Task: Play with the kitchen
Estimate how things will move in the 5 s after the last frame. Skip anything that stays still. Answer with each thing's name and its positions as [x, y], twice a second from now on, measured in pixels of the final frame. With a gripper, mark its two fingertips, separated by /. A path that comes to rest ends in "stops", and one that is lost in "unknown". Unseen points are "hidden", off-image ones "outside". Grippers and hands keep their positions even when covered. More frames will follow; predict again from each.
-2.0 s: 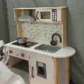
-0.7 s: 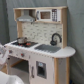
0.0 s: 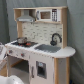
white robot gripper: [6, 50]/[7, 56] [6, 52]/[5, 59] [4, 50]/[3, 56] [2, 48]/[2, 55] outside outside outside outside outside outside outside

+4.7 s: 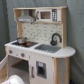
white oven door with window and gray handle: [4, 73] [4, 73] [4, 73] [4, 73] [4, 73] [5, 74] [8, 74] [11, 74] [13, 74] [15, 73] [17, 73]
white robot gripper: outside outside outside outside outside outside outside [7, 60]/[11, 69] [10, 61]/[14, 69] [13, 61]/[17, 69] [16, 61]/[19, 68]

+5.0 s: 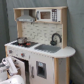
white oven door with window and gray handle: [17, 73] [18, 72] [19, 71] stops
white robot gripper: [16, 61]/[19, 68] [16, 60]/[21, 66] [17, 59]/[22, 65] [15, 57]/[19, 61] [10, 56]/[15, 60] [9, 54]/[14, 57] [8, 53]/[13, 55] [8, 51]/[13, 53] [9, 51]/[14, 52] [9, 51]/[13, 52] [9, 51]/[12, 52]

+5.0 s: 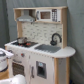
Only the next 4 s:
white robot gripper: [9, 51]/[12, 52] [10, 51]/[11, 52] [10, 51]/[11, 53] [10, 50]/[11, 53] [9, 50]/[11, 53] [9, 50]/[11, 54] [8, 49]/[10, 55] [6, 49]/[9, 57] [4, 48]/[7, 56]

